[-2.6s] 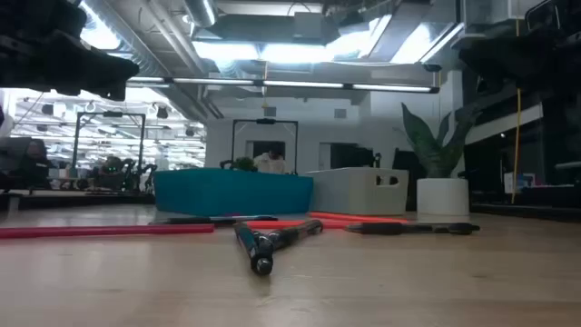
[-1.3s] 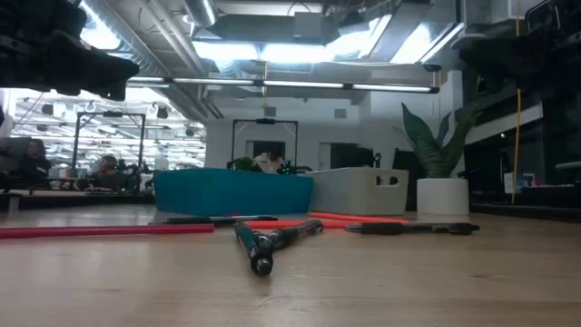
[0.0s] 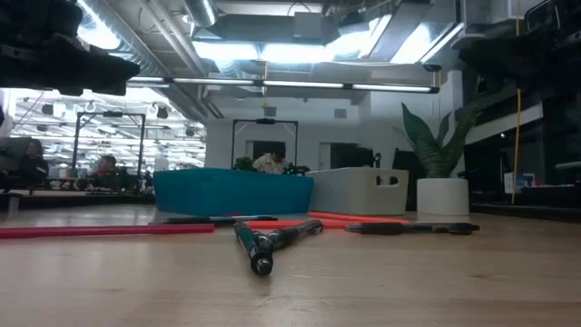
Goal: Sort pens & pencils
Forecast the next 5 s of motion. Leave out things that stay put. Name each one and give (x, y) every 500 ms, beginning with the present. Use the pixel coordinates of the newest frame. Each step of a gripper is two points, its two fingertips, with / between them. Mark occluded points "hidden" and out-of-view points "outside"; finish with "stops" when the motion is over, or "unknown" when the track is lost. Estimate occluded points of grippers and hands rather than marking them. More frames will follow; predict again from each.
robot's left gripper: (137, 70)/(133, 69) (138, 70)/(133, 68) (150, 75)/(147, 74) (159, 72)/(156, 70) (200, 65)/(198, 62) (223, 60)/(220, 56) (184, 90)/(182, 85) (138, 134)/(135, 131) (102, 145)/(97, 138) (61, 210)/(50, 211) (84, 215)/(74, 219)
robot's right gripper: (473, 55)/(462, 62) (473, 54)/(462, 63) (456, 92)/(449, 100) (442, 86)/(437, 93) (421, 48)/(414, 55) (424, 56)/(414, 62) (424, 60)/(415, 65) (424, 59)/(415, 66) (427, 57)/(417, 64) (431, 61)/(420, 67) (432, 61)/(421, 68)

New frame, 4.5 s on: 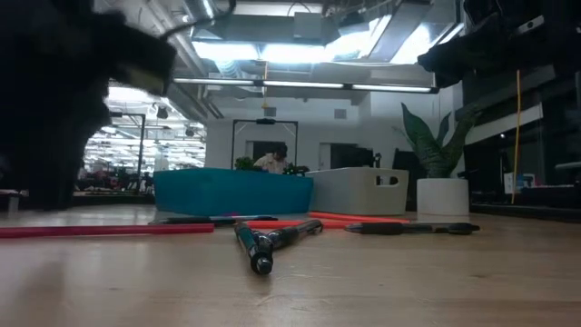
red pencil: (80, 231) (80, 231) (80, 231) (80, 231) (80, 231) (81, 232) (84, 216) (101, 178) (174, 130) (258, 213) (268, 218)
robot's left gripper: (61, 210)/(50, 211) (84, 215)/(74, 219) (98, 217)/(91, 219) (75, 245)/(64, 250) (70, 249)/(65, 251) (71, 249)/(70, 249) (77, 224)/(76, 224) (102, 176)/(102, 175) (166, 95)/(166, 95) (180, 100)/(180, 100) (225, 151)/(227, 150)
robot's right gripper: (431, 61)/(420, 67) (432, 61)/(421, 68) (432, 65)/(421, 71) (433, 65)/(422, 71) (433, 65)/(422, 71) (433, 66)/(422, 72) (433, 66)/(422, 73) (435, 73)/(423, 79) (435, 73)/(424, 80) (435, 74)/(424, 80) (427, 85)/(418, 90)

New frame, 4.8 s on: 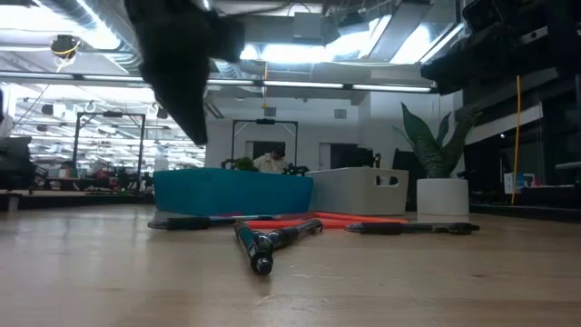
robot's left gripper: (204, 146)/(204, 146) (260, 138)/(264, 135) (285, 160)/(290, 156) (286, 162)/(294, 155) (295, 148)/(302, 142) (294, 163)/(303, 160) (291, 187)/(300, 184) (291, 189)/(301, 186) (298, 201)/(309, 198) (287, 220)/(298, 219) (272, 202)/(281, 202)
robot's right gripper: (434, 75)/(423, 80) (426, 88)/(418, 93) (425, 95)/(417, 99) (425, 96)/(417, 99) (425, 96)/(417, 100) (424, 100)/(417, 104) (425, 102)/(418, 105) (426, 105)/(419, 108) stops

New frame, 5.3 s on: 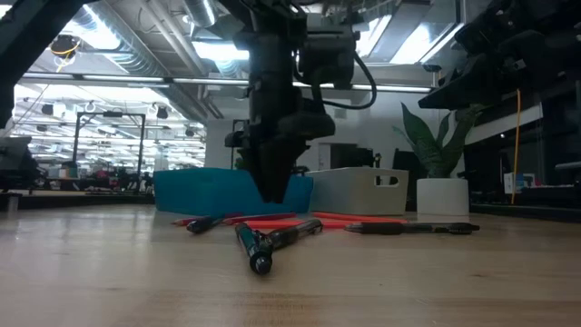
red pencil: (259, 218) (258, 218) (257, 218) (258, 218) (267, 218) (265, 218) (263, 218) (261, 217) (249, 214) (254, 188) (271, 134)
red pencil: (209, 218) (209, 218) (209, 218) (209, 218) (209, 218) (201, 218) (194, 218) (193, 218) (186, 217) stops
blue pen with black grip: (206, 223) (206, 223) (206, 223) (206, 223) (206, 223) (196, 223) (189, 223) (189, 222) (175, 221) (176, 221) (198, 222)
robot's left gripper: (269, 201)/(277, 202) (268, 201)/(277, 202) (261, 211)/(269, 213) (267, 220)/(277, 220) (264, 229)/(274, 230) (265, 230)/(268, 230) (264, 230)/(265, 230) (264, 223)/(265, 223) (252, 219)/(253, 219) (253, 195)/(254, 195) (272, 126)/(272, 126)

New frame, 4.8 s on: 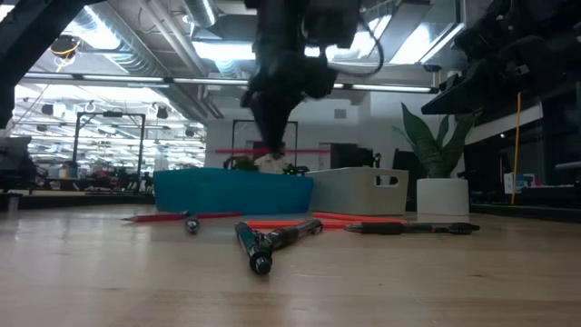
red pencil: (272, 151) (269, 110) (262, 116) (253, 123) (244, 130) (243, 155) (257, 167) hidden hidden hidden hidden
blue pen with black grip: (191, 223) (208, 222) stops
robot's left gripper: (270, 151)/(271, 150) (266, 111)/(266, 111) (260, 117)/(261, 117) (255, 121)/(256, 122) (254, 122)/(255, 122) (241, 157)/(242, 157) (256, 168)/(256, 168) (244, 187)/(245, 187) (245, 195)/(245, 195) (244, 195)/(248, 195) (251, 151)/(254, 151)

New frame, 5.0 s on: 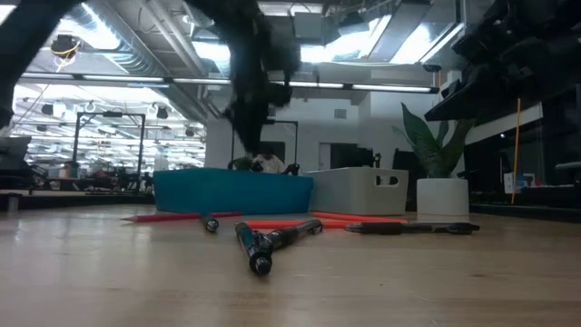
robot's left gripper: (251, 151)/(254, 151) (227, 105)/(230, 103) (185, 121)/(186, 117) (179, 130)/(183, 125) (180, 174)/(184, 171) (177, 178)/(181, 176) (173, 197)/(177, 196) (167, 217)/(171, 217) (167, 219)/(171, 219) (163, 227)/(166, 228) (157, 232)/(159, 233)
robot's right gripper: (435, 122)/(427, 126) (432, 117)/(425, 121) (429, 111)/(422, 116) (426, 106)/(420, 112) (427, 108)/(421, 112) (427, 109)/(421, 113) (427, 109)/(421, 113) (429, 112)/(423, 117) stops

